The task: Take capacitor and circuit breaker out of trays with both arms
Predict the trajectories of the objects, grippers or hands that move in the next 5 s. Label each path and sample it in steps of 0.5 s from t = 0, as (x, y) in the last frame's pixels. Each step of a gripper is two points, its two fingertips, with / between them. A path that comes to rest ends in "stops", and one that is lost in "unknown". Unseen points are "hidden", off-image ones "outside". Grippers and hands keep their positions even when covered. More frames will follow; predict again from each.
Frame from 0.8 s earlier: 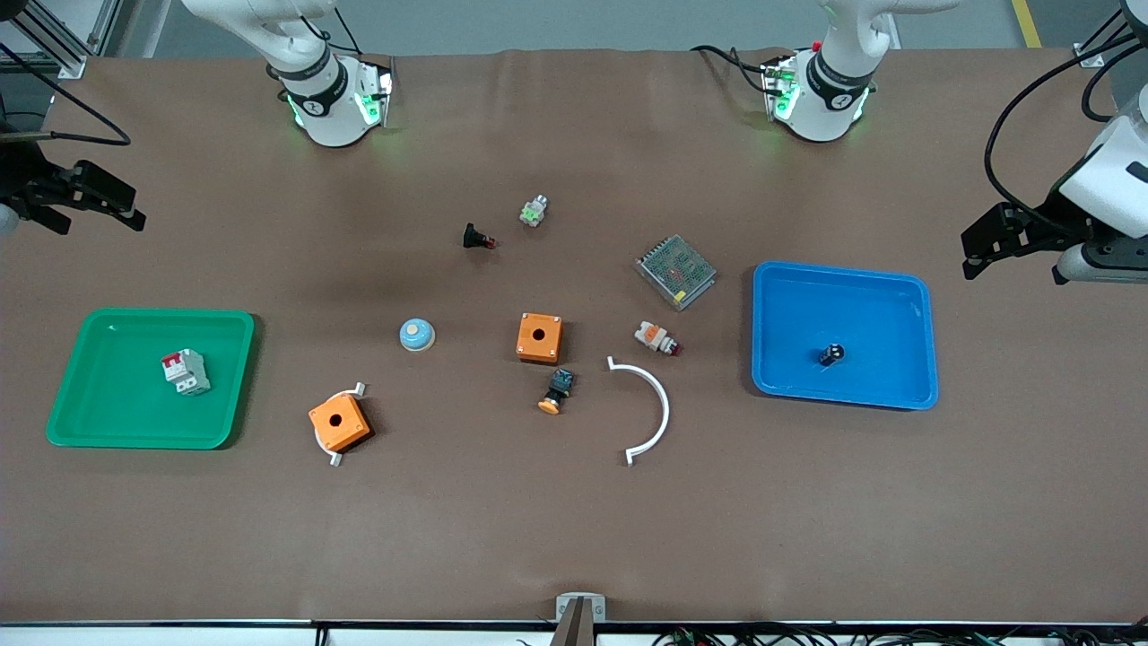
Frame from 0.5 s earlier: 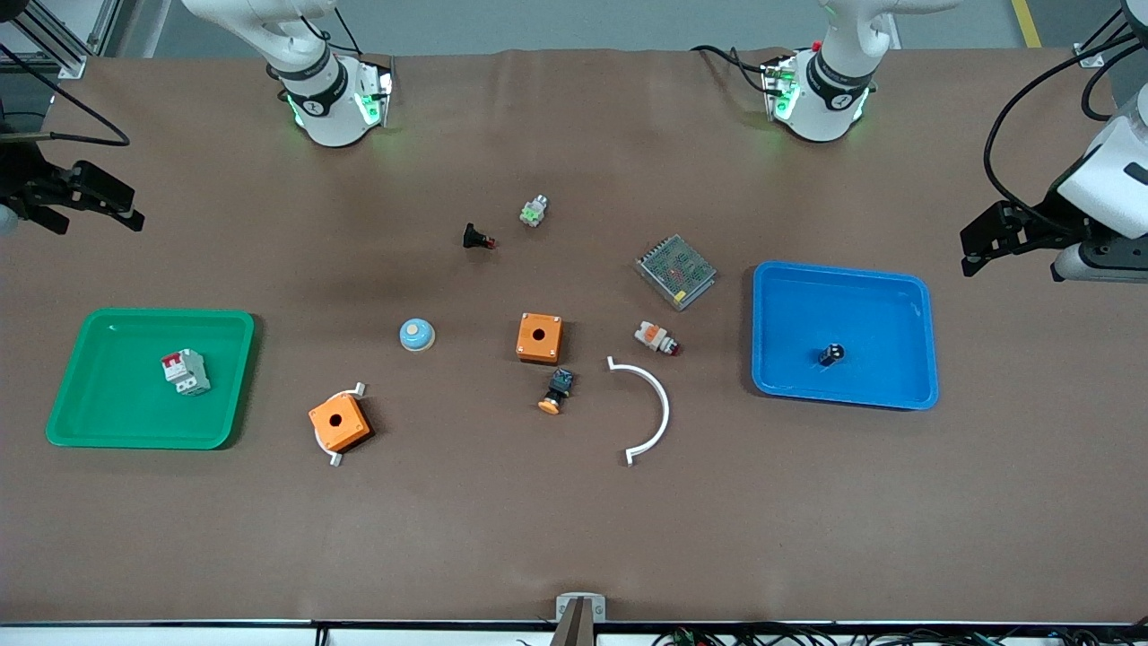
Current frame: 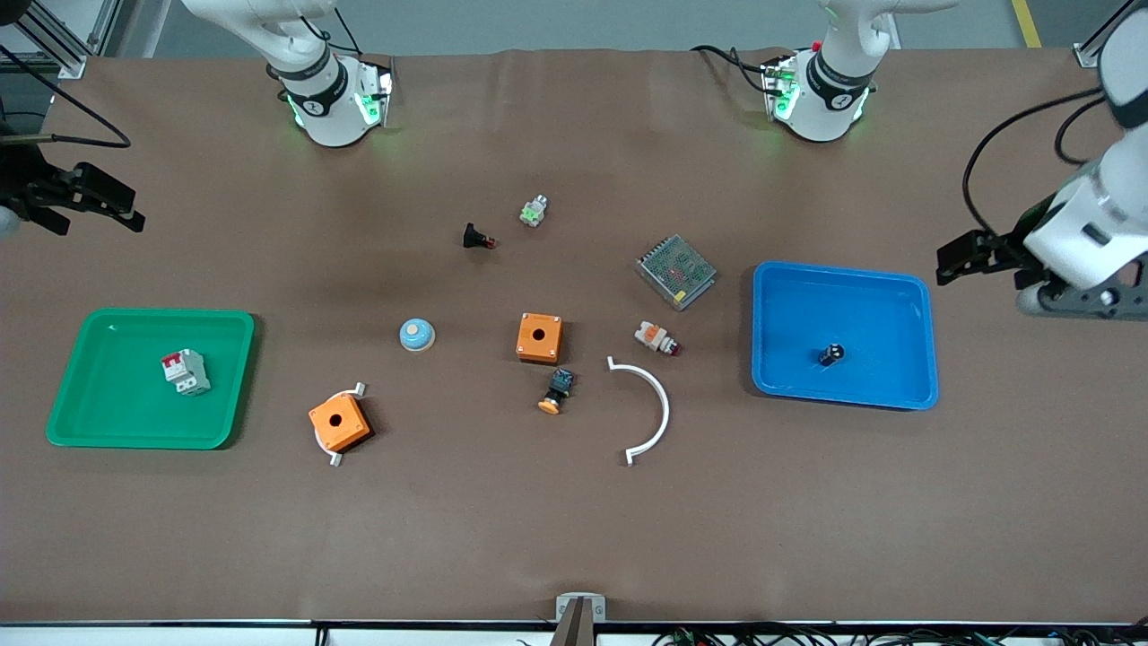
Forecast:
white and red circuit breaker: (185, 371) (185, 371) (185, 371) (185, 371) (185, 371) (185, 371) (185, 371) (185, 372) (196, 373) (257, 367) (363, 358)
robot's left gripper: (941, 280)/(1012, 283) (869, 328)/(927, 333) (815, 343)/(865, 350) (809, 351)/(855, 359) (815, 351)/(845, 356) (823, 360)/(841, 363) (778, 388)/(797, 389) (677, 399)/(695, 396) (616, 411)/(633, 407) (593, 403)/(610, 400) (587, 409)/(617, 404)
robot's right gripper: (71, 229)/(141, 226) (76, 234)/(145, 231) (101, 273)/(165, 273) (100, 275)/(163, 275) (113, 312)/(173, 310) (138, 362)/(193, 353) (145, 379)/(195, 364) (165, 378)/(203, 363) (179, 378)/(198, 370) (237, 372)/(259, 368) (367, 355)/(389, 357)

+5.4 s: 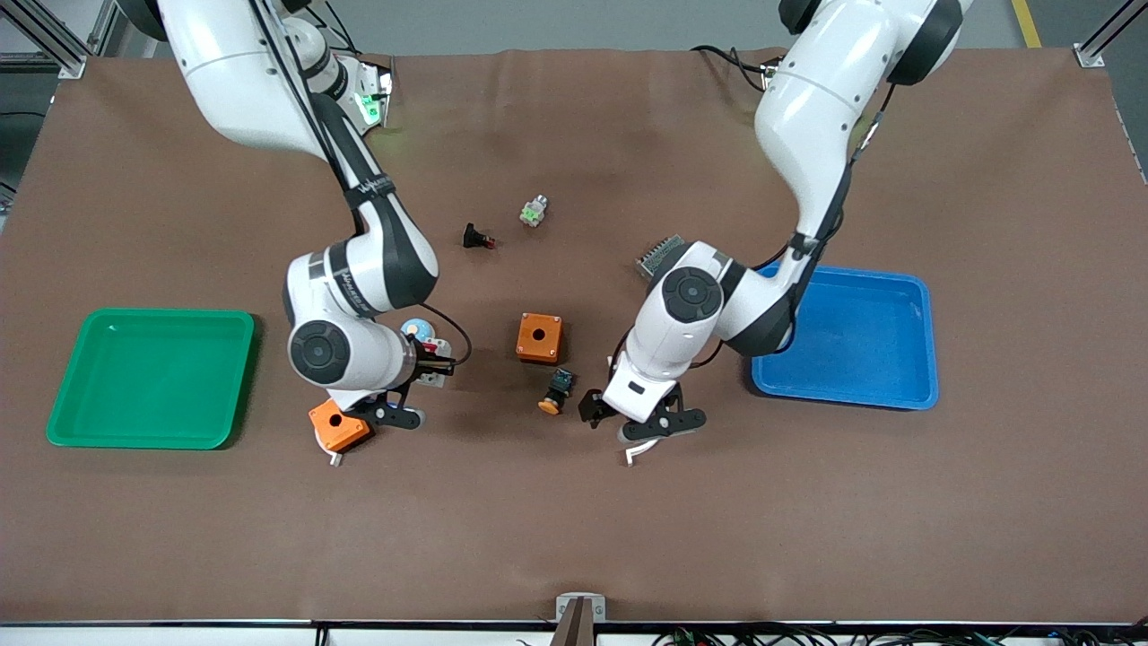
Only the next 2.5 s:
white and red circuit breaker: (432, 361) (459, 366) stops
robot's left gripper: (593, 425)/(641, 415) (704, 419)/(760, 408) (843, 353)/(909, 353) (934, 270)/(1009, 277) (953, 249)/(1032, 256) (963, 249)/(1043, 255)
robot's right gripper: (424, 359)/(444, 363) (452, 362)/(471, 366) (437, 359)/(479, 368) (372, 331)/(428, 341) (209, 291)/(275, 295) (84, 248)/(159, 248)

